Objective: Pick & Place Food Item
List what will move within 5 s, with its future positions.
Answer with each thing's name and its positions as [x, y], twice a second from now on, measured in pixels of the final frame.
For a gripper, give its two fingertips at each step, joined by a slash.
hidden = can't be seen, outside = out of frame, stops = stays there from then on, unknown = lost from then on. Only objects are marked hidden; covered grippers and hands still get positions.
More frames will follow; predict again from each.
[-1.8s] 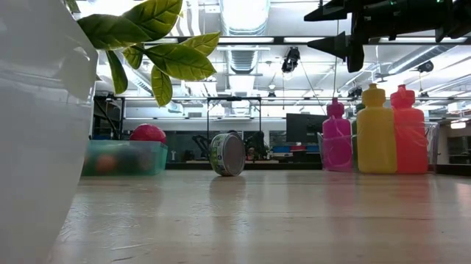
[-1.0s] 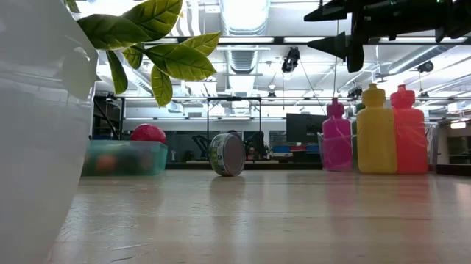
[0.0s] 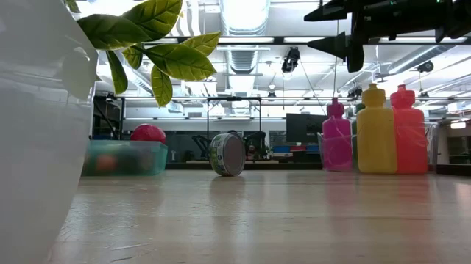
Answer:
robot's left gripper: outside outside [105, 52]/[118, 28] [177, 89]/[193, 74] [219, 96]/[236, 89] [225, 102]/[243, 97] [214, 118]/[232, 114] [216, 122]/[233, 117] [213, 131]/[230, 127] [216, 143]/[234, 138] [220, 145]/[233, 141]

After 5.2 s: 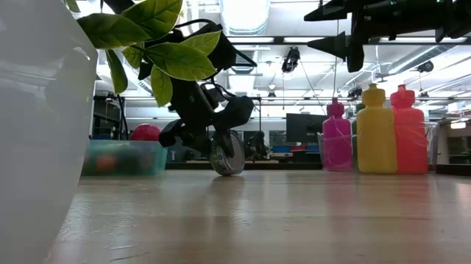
green-labeled tin can: [227, 153] [229, 150] [230, 146] [222, 137] [176, 106] [131, 75] hidden hidden hidden hidden hidden
robot's left gripper: [220, 145]/[232, 142] [221, 145]/[233, 142] [221, 145]/[233, 142] [223, 128]/[234, 124] [194, 66]/[205, 59] [137, 47]/[149, 38] outside outside outside outside outside

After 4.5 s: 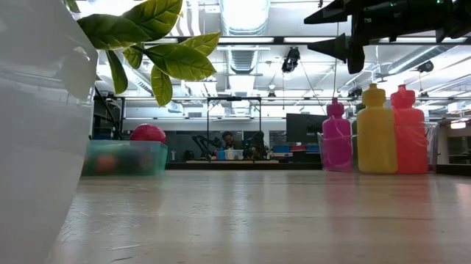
robot's left gripper: outside outside outside outside outside outside outside outside outside outside [123, 35]/[137, 13]

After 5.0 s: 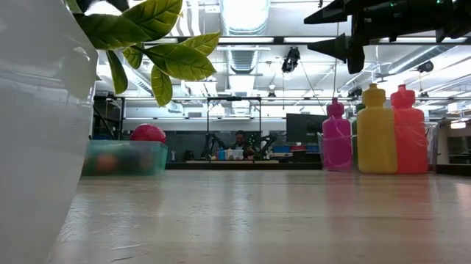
robot's left gripper: [123, 35]/[137, 13] outside [139, 17]/outside [116, 34]/[114, 19] [111, 51]/[109, 37] [110, 60]/[108, 47] [108, 80]/[107, 69] stops
robot's right gripper: [304, 23]/[307, 46] [304, 23]/[307, 46] [304, 23]/[307, 46] outside/[308, 21] [344, 18]/[337, 40] [365, 25]/[353, 45] [366, 34]/[354, 52] [377, 28]/[363, 49] [374, 48]/[361, 67] [373, 54]/[361, 72] [373, 54]/[361, 72]

